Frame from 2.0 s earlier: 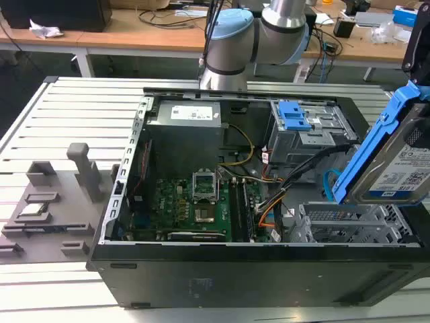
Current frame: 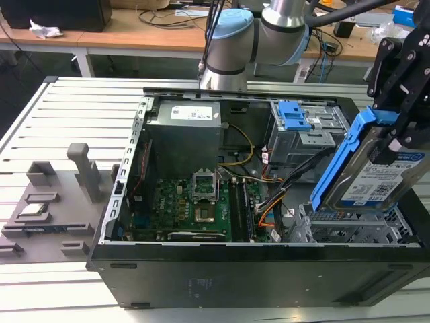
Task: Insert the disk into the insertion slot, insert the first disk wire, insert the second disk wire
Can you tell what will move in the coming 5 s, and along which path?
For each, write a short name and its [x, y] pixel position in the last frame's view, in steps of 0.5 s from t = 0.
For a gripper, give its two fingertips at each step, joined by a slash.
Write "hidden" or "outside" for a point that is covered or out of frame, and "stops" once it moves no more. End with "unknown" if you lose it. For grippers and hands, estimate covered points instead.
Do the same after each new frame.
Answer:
hard disk in blue caddy: [373, 163] [369, 168] [365, 173] [362, 179] [359, 184] [355, 192] [349, 201] [344, 210] [338, 220] [334, 227] [334, 227]
black two-finger gripper: [379, 161]/[377, 151] [375, 166]/[373, 156] [370, 172]/[368, 161] [366, 178]/[364, 167] [361, 184]/[359, 173] [357, 187]/[355, 177] [355, 187]/[352, 178] [353, 187]/[350, 179] [351, 187]/[347, 179] [350, 186]/[345, 179] [354, 185]/[349, 178]

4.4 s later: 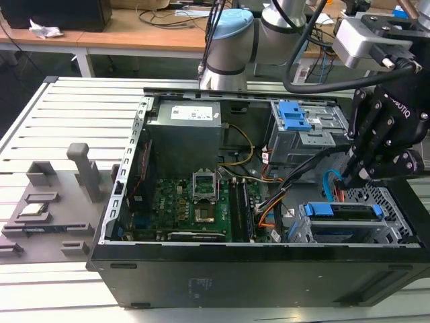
black two-finger gripper: [349, 186]/[345, 180] [353, 185]/[348, 179] [357, 184]/[352, 178] [361, 183]/[356, 177] [365, 182]/[360, 176] [368, 180]/[364, 174] [371, 179]/[367, 173] [368, 179]/[365, 173] [367, 180]/[362, 172] [370, 183]/[361, 168] [367, 184]/[358, 169]

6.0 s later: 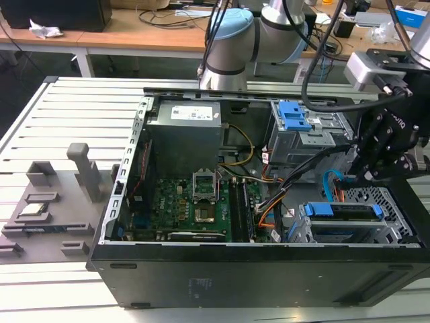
multicolored power cable with black connector: [345, 190] [345, 190] [345, 190] [345, 190] [345, 190] [346, 192] [348, 196] stops
black two-finger gripper: [358, 186]/[349, 172] [355, 189]/[348, 176] [354, 188]/[349, 179] [353, 187]/[349, 180] [353, 187]/[349, 181] [355, 192]/[352, 186] [358, 199]/[354, 193] [360, 203]/[356, 198] stops

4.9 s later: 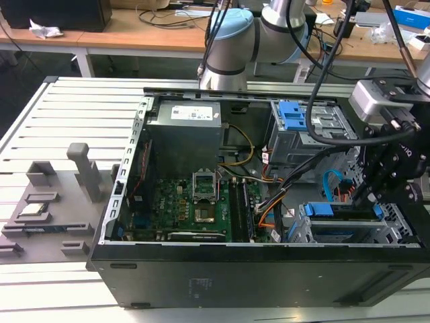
black two-finger gripper: [359, 206]/[355, 201] [359, 207]/[355, 202] [358, 208]/[354, 203] [358, 209]/[354, 204] [360, 208]/[355, 201] [365, 203]/[358, 191] [369, 196]/[362, 185] [374, 188]/[367, 180] [376, 184]/[370, 178] [377, 186]/[369, 176] [375, 188]/[364, 173]

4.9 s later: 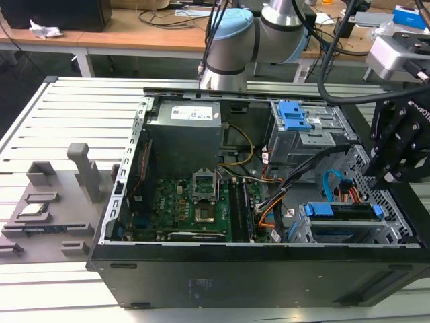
black two-finger gripper: [378, 188]/[368, 173] [360, 189]/[351, 174] [348, 190]/[340, 175] [345, 192]/[337, 176] [343, 190]/[339, 181] [344, 193]/[340, 186] [345, 197]/[341, 191] [346, 199]/[342, 193] [347, 201]/[343, 195] stops

